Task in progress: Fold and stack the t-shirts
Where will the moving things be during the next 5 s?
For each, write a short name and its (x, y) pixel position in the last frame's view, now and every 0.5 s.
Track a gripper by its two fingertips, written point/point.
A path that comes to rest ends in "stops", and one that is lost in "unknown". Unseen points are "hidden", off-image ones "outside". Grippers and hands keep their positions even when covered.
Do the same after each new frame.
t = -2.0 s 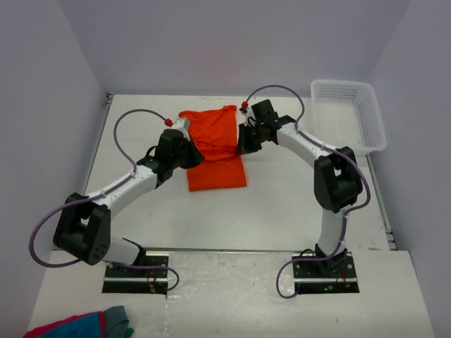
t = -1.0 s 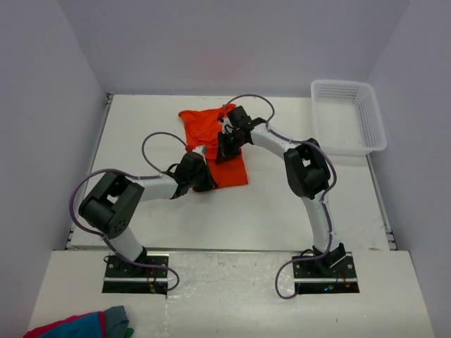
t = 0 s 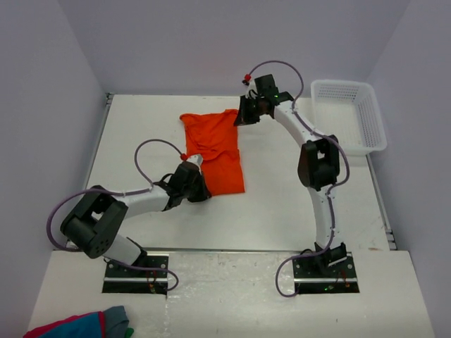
robot's left gripper: (211, 196)/(211, 196) (223, 170)/(223, 170) (223, 173)/(223, 173) (220, 167)/(220, 167) (211, 159)/(211, 159) (213, 148)/(213, 148) (205, 131)/(205, 131) (196, 141)/(196, 141) (206, 157)/(206, 157) (204, 162)/(204, 162) (203, 168)/(203, 168)
robot's right gripper: (234, 124)/(234, 124) (237, 155)/(237, 155) (229, 170)/(229, 170) (219, 183)/(219, 183) (216, 184)/(216, 184) (217, 187)/(217, 187) (220, 192)/(220, 192) (221, 164)/(228, 163) (233, 162)/(233, 162) (231, 162)/(231, 162) (231, 176)/(231, 176)

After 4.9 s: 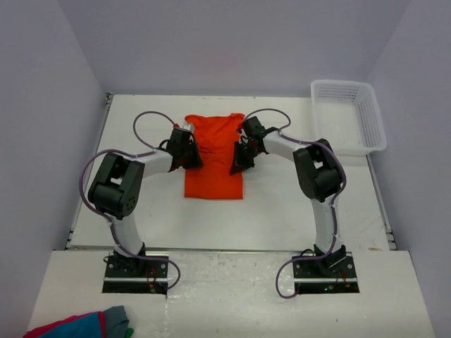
orange t-shirt: (214, 157) (214, 173) (214, 183) (215, 189) stops
robot's left gripper: (203, 165)/(203, 165) (202, 183)/(202, 183) (200, 192)/(200, 192) (195, 194)/(195, 194) (188, 188)/(193, 186) (180, 205)/(187, 203) (179, 212)/(187, 210) (177, 218)/(184, 216) (175, 220)/(182, 218) (174, 223)/(181, 221) (181, 226)/(189, 223)
robot's right gripper: (230, 173)/(230, 173) (235, 188)/(235, 188) (234, 205)/(234, 205) (232, 211)/(234, 211) (235, 219)/(244, 217) (243, 232)/(256, 230) (237, 237)/(246, 237) (237, 236)/(242, 236) (240, 236)/(245, 237) stops

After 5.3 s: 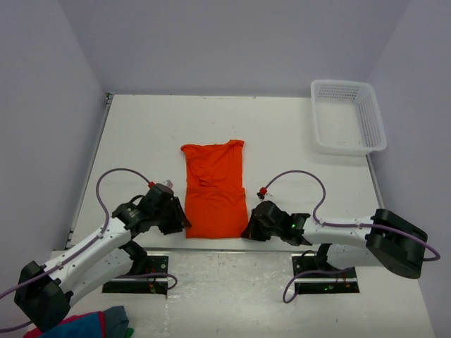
robot's left gripper: (183, 229)/(191, 226) (183, 239)/(190, 236) (185, 239)/(192, 236) (191, 236)/(191, 236) (190, 235)/(190, 235) (189, 235)/(189, 235) (194, 222)/(194, 222) (190, 236)/(197, 234) (198, 243)/(205, 242) stops
robot's right gripper: (242, 236)/(242, 236) (243, 236)/(243, 236) (243, 236)/(243, 236) (243, 236)/(243, 236) (247, 234)/(247, 234) (250, 235)/(250, 235) (240, 217)/(240, 217) (244, 224)/(244, 224) (245, 227)/(245, 227) stops

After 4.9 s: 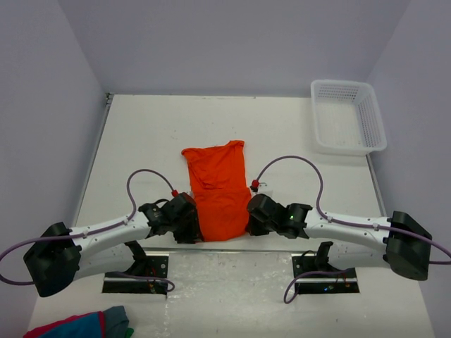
orange t-shirt: (219, 192) (219, 192) (218, 192) (217, 185) (217, 176) (217, 167) (216, 158) stops
robot's left gripper: (196, 242)/(203, 240) (198, 239)/(199, 239) (195, 237)/(195, 237) (195, 227)/(195, 227) (193, 186)/(193, 186) (189, 158)/(189, 158) (190, 144)/(193, 142) (188, 113)/(195, 111) (230, 148)/(230, 148) (234, 143)/(234, 143) (229, 136)/(229, 136)
robot's right gripper: (246, 229)/(246, 229) (246, 230)/(246, 230) (249, 230)/(249, 230) (241, 213)/(241, 213) (242, 177)/(242, 177) (238, 145)/(238, 145) (238, 138)/(239, 138) (240, 120)/(256, 118) (228, 147)/(228, 147) (227, 162)/(227, 162) (229, 172)/(229, 172)

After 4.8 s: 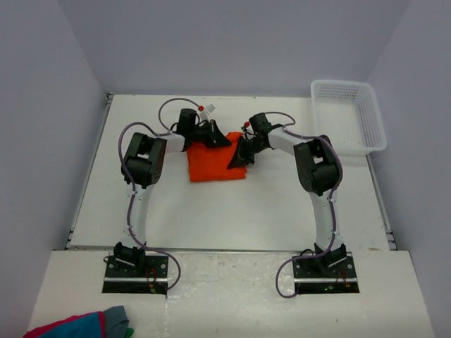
orange t-shirt: (216, 158) (217, 161) (217, 164) (217, 164) (214, 161) (210, 154) (209, 150) (209, 150) (209, 151) (210, 152) (213, 163)
robot's left gripper: (231, 143)/(231, 143) (226, 126)/(226, 126) (217, 124)/(217, 124) (219, 143)/(219, 143) (214, 152)/(214, 152) (207, 142)/(207, 142) (208, 136)/(209, 135) (192, 116)/(192, 116) (204, 146)/(204, 146) (202, 155)/(202, 155) (205, 166)/(205, 166)
robot's right gripper: (228, 168)/(228, 168) (229, 178)/(229, 178) (231, 177)/(231, 177) (230, 173)/(230, 173) (229, 176)/(229, 176) (229, 181)/(229, 181) (230, 191)/(230, 191) (229, 174)/(229, 174) (215, 156)/(215, 156) (223, 160)/(223, 160) (229, 181)/(229, 181)

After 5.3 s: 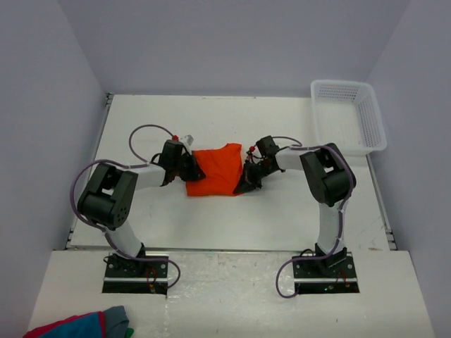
orange t-shirt: (214, 172) (210, 184) (210, 184) (210, 184) (210, 184) (210, 183) (212, 180) (208, 169) (186, 146) (166, 132) (149, 124)
robot's left gripper: (205, 177)/(205, 177) (200, 181)/(200, 181) (184, 174)/(197, 171) (172, 192)/(192, 186) (175, 200)/(192, 191) (180, 196)/(195, 187) (192, 183)/(197, 179) (189, 162)/(189, 162) (172, 133)/(172, 133) (141, 113)/(141, 113) (120, 108)/(120, 108)
robot's right gripper: (234, 193)/(234, 193) (230, 204)/(230, 204) (230, 181)/(230, 181) (236, 179)/(236, 179) (245, 178)/(245, 178) (248, 175)/(248, 175) (252, 169)/(252, 169) (251, 172)/(251, 172) (246, 180)/(246, 180) (244, 191)/(244, 191) (247, 192)/(247, 192)

